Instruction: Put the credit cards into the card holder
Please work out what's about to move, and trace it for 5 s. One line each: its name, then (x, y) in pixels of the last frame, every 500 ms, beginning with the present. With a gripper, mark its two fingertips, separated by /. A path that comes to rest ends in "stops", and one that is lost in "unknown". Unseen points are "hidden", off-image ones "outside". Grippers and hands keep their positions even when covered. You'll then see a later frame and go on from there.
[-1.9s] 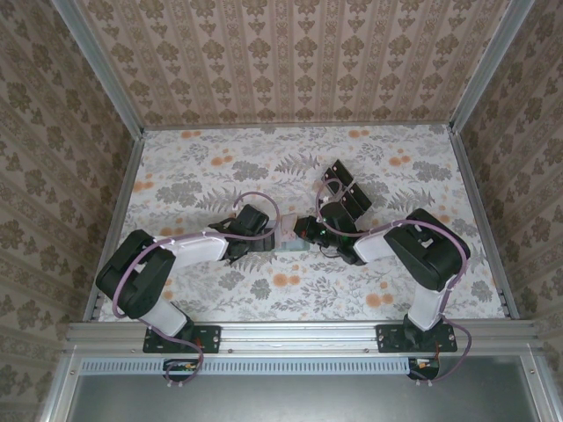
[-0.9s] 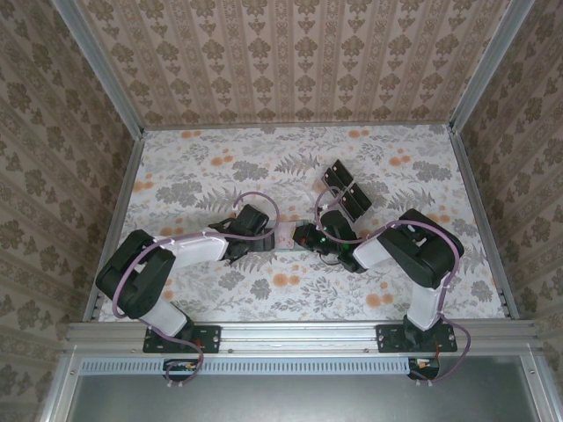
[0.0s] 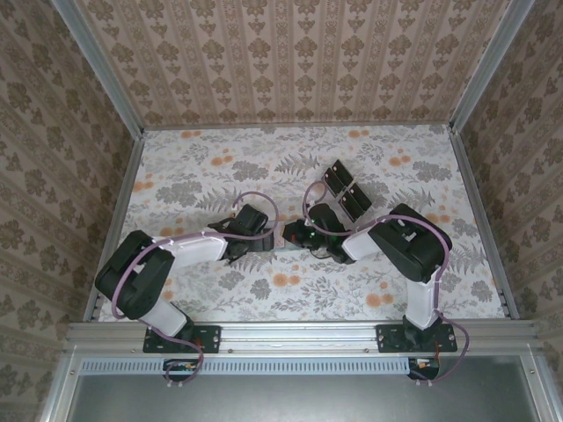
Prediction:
pale pink credit card: (281, 235) (274, 235) (273, 235) (273, 235) (272, 235) (267, 236) (264, 236) stops
green card holder: (281, 236) (278, 236) (279, 236) (279, 236) (279, 236) (275, 236) (273, 236) (272, 236) stops
robot's left gripper: (236, 239)/(265, 238) (225, 235)/(255, 232) (211, 241)/(241, 236) (213, 242)/(243, 239) (215, 241)/(244, 239) (215, 241)/(245, 238) (215, 241)/(245, 238) (208, 227)/(238, 221) (201, 233)/(231, 225) (198, 241)/(228, 234) (199, 242)/(229, 235)
robot's right gripper: (282, 233)/(282, 233) (274, 230)/(282, 233) (278, 226)/(284, 227) (285, 230)/(286, 230) (280, 230)/(282, 230) (273, 231)/(274, 231) (269, 232)/(270, 232) (262, 220)/(272, 219) (282, 228)/(283, 228) (274, 233)/(274, 233) (270, 233)/(270, 233)

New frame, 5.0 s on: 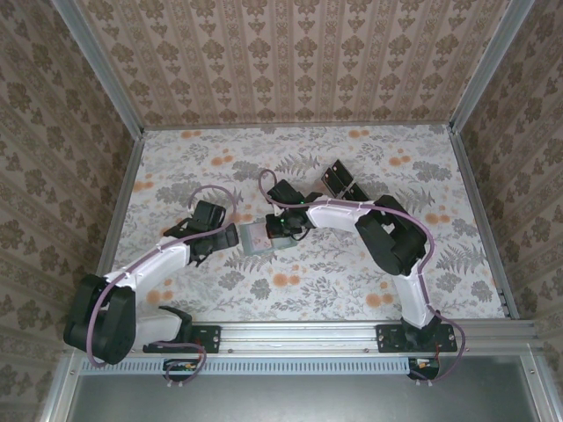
pale pink credit card: (260, 237) (253, 238) (253, 238) (253, 238) (253, 238) (250, 239) stops
green card holder: (268, 236) (263, 237) (263, 237) (263, 237) (263, 237) (260, 237) stops
robot's left gripper: (199, 242)/(229, 235) (199, 242)/(229, 235) (200, 248)/(229, 242) (200, 249)/(230, 244) (200, 249)/(230, 243) (200, 249)/(230, 243) (201, 249)/(230, 243) (201, 244)/(231, 238) (197, 238)/(227, 230) (199, 239)/(229, 231) (220, 230)/(247, 223)
robot's right gripper: (270, 233)/(271, 233) (263, 235)/(264, 235) (259, 236)/(259, 236) (260, 231)/(261, 231) (264, 234)/(265, 234) (259, 235)/(260, 235) (256, 235)/(257, 235) (250, 218)/(259, 217) (279, 218)/(293, 214) (292, 224)/(292, 223) (296, 231)/(296, 231)

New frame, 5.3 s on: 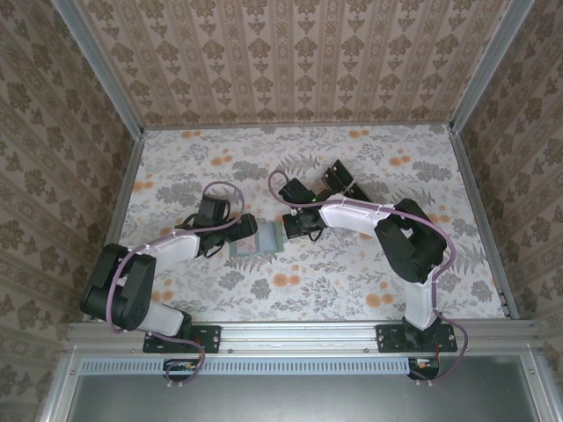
green card holder: (256, 238) (255, 239) (258, 239) (265, 238) stops
robot's left gripper: (225, 232)/(251, 224) (228, 231)/(253, 223) (234, 224)/(257, 215) (257, 226)/(280, 218) (265, 231)/(288, 224) (256, 219)/(279, 210) (223, 224)/(249, 214) (216, 228)/(245, 222) (222, 227)/(251, 224) (232, 226)/(259, 224) (229, 227)/(258, 225)
robot's right gripper: (294, 230)/(294, 229) (292, 229)/(292, 229) (291, 227)/(291, 227) (290, 228)/(297, 227) (311, 214)/(319, 214) (299, 224)/(302, 224) (278, 235)/(279, 235) (275, 241)/(275, 241) stops

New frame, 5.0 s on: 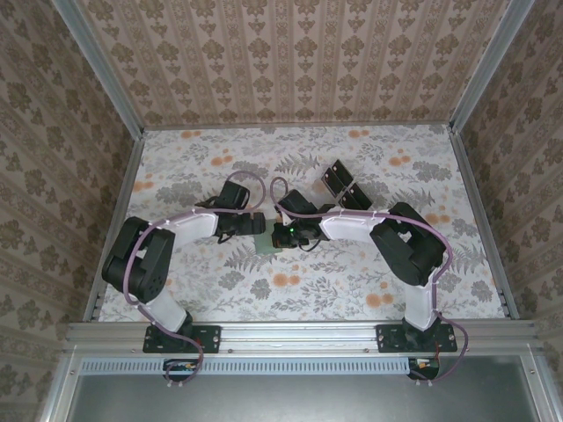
robot's right gripper: (275, 243)/(275, 243) (280, 221)/(289, 221) (286, 220)/(295, 220) (289, 222)/(293, 222) (288, 225)/(292, 225) (289, 227)/(290, 227) (276, 230)/(276, 231) (270, 232)/(271, 232) stops

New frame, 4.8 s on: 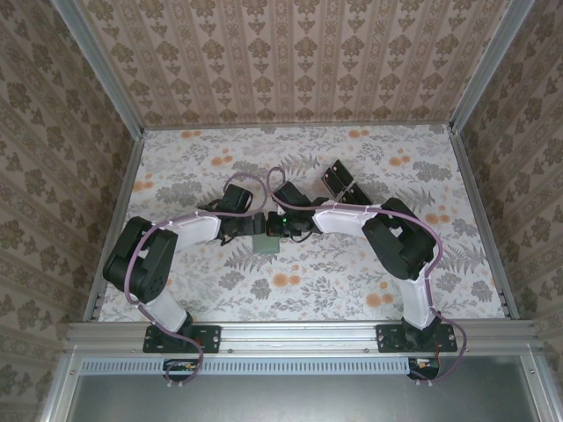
green card holder: (266, 236) (266, 236) (265, 237) (265, 237) (262, 251) (265, 258) stops
robot's left gripper: (230, 227)/(258, 225) (229, 227)/(256, 223) (228, 227)/(254, 218) (228, 228)/(254, 219) (231, 231)/(258, 225) (226, 246)/(254, 239) (224, 250)/(253, 243) stops
robot's right gripper: (268, 232)/(269, 232) (269, 232)/(269, 232) (266, 233)/(267, 233) (266, 233)/(266, 233) (264, 247)/(264, 247) (267, 253)/(267, 253) stops

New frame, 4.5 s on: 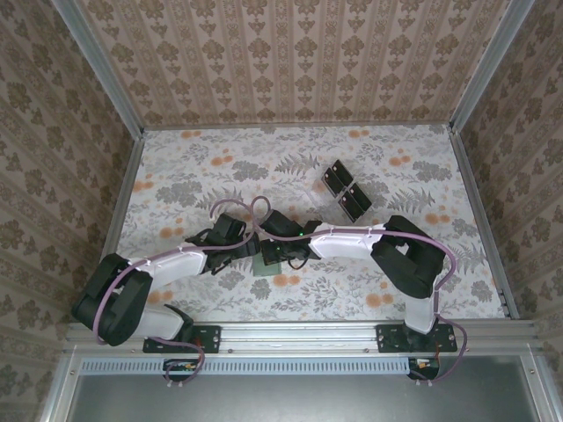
green card holder: (267, 258) (267, 258) (267, 258) (266, 259) (266, 260) (265, 260) (265, 260) (265, 259) (271, 260) (280, 261) (280, 261)
robot's left gripper: (224, 250)/(252, 244) (224, 250)/(252, 244) (224, 250)/(252, 244) (222, 250)/(249, 241) (211, 260)/(238, 248) (202, 270)/(230, 258) (200, 270)/(228, 259) (205, 260)/(234, 250) (209, 254)/(238, 244) (211, 243)/(239, 234) (216, 240)/(244, 232)
robot's right gripper: (267, 253)/(268, 253) (267, 253)/(267, 252) (266, 254)/(266, 254) (264, 256)/(265, 256) (265, 256)/(266, 256) (265, 256)/(266, 256) (266, 256)/(266, 256) (261, 258)/(266, 256) (265, 259)/(275, 254) (271, 240)/(284, 235) (282, 254)/(292, 251)

